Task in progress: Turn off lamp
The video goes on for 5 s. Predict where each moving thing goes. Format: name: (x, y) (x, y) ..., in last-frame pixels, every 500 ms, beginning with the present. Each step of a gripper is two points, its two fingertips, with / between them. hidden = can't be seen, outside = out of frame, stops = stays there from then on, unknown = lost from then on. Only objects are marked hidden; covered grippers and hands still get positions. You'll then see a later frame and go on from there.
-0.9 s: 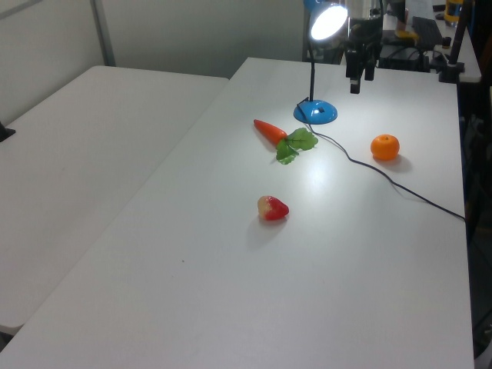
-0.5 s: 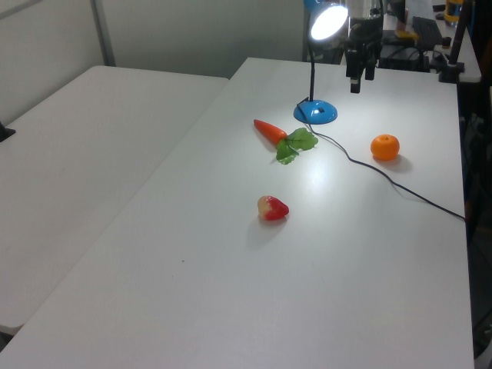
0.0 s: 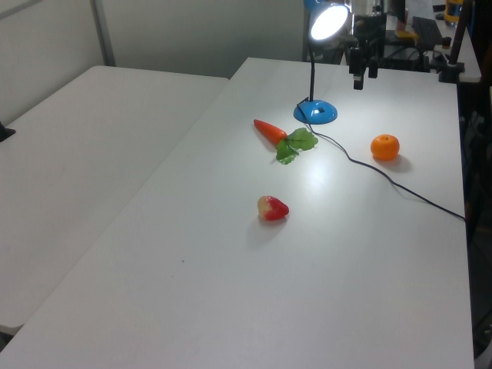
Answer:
gripper: (372, 78)/(358, 89) (362, 77)/(359, 78) (354, 76)/(354, 76) (349, 83)/(349, 83) (337, 102)/(337, 102) (323, 105)/(323, 105) (321, 105)/(320, 105) (321, 110)/(321, 110) (322, 112)/(322, 112) (323, 113)/(323, 113) (332, 108)/(331, 109)

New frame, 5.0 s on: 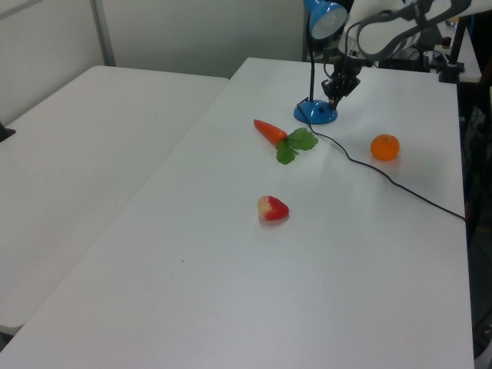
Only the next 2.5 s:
gripper: (332, 109)/(330, 109) (352, 101)/(337, 108) (377, 78)/(368, 89) (380, 58)/(372, 68) (382, 54)/(373, 64) (382, 54)/(373, 63)

